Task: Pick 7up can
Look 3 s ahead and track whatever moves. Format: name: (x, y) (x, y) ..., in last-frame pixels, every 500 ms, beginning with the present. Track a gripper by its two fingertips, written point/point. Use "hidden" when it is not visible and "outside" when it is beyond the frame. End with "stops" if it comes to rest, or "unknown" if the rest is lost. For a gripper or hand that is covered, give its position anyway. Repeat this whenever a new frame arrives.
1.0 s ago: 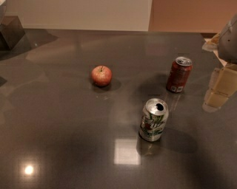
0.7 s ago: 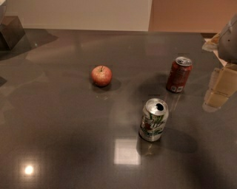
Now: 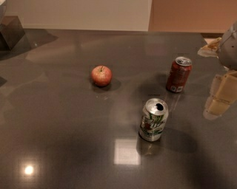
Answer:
silver and green 7up can: (154, 120) (154, 120) (154, 120) (154, 120) (154, 120) (153, 120) (155, 115)
robot gripper: (198, 53)/(208, 117) (184, 63)/(196, 128) (168, 74)/(183, 138) (159, 85)/(172, 146) (151, 95)/(163, 147) (148, 107)/(155, 131) (149, 100)/(155, 124)

